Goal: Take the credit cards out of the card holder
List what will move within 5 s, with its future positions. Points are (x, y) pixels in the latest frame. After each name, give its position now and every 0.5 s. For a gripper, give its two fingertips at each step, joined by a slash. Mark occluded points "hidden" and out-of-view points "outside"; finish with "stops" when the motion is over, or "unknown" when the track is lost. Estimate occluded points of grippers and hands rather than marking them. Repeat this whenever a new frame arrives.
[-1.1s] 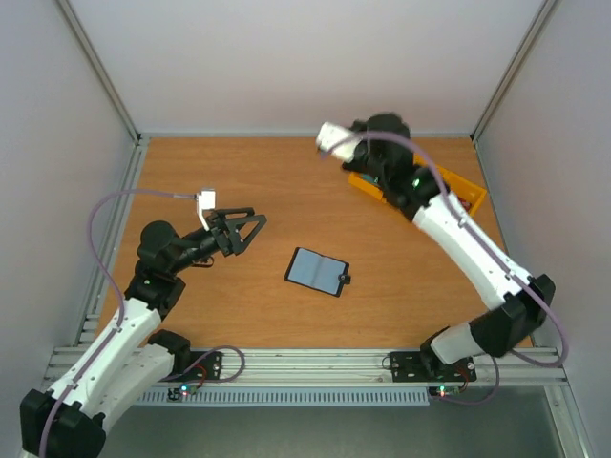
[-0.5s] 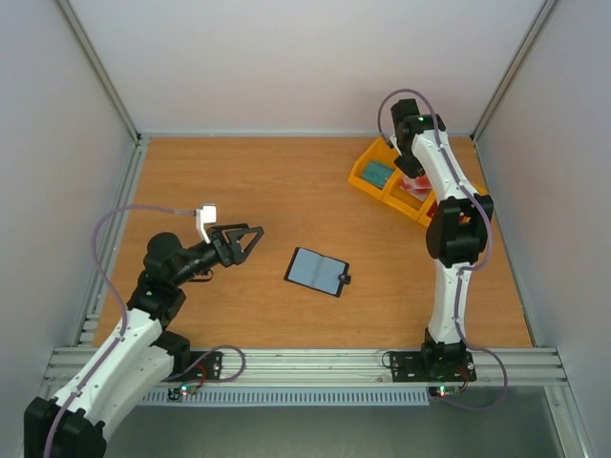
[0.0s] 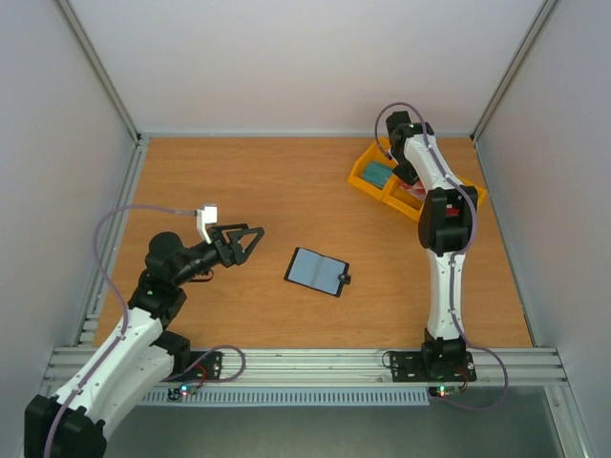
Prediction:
robot's left gripper: (245, 223)/(261, 229) (245, 223)/(262, 228) (245, 223)/(262, 228) (244, 223)/(261, 229) (243, 224)/(261, 230) (244, 225)/(262, 231) (243, 226)/(262, 232) (206, 213)/(232, 214) (166, 216)/(203, 215) (155, 241)/(191, 234) (158, 231)/(193, 223)
robot's right gripper: (421, 176)/(421, 176) (422, 178)/(424, 171) (416, 189)/(423, 173) (411, 184)/(416, 176) (419, 190)/(421, 189) (411, 191)/(412, 191) (403, 179)/(404, 179) (403, 164)/(415, 158) (412, 204)/(449, 194) (415, 225)/(450, 222) (408, 223)/(442, 218)

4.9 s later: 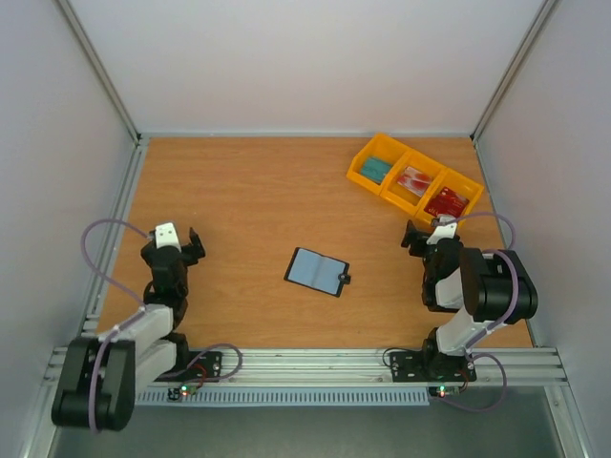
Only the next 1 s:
robot's left gripper: (154, 239)/(189, 230) (181, 214)/(214, 214) (179, 209)/(212, 209)
robot's right gripper: (409, 227)/(442, 223) (404, 213)/(437, 205) (400, 215)/(432, 207)

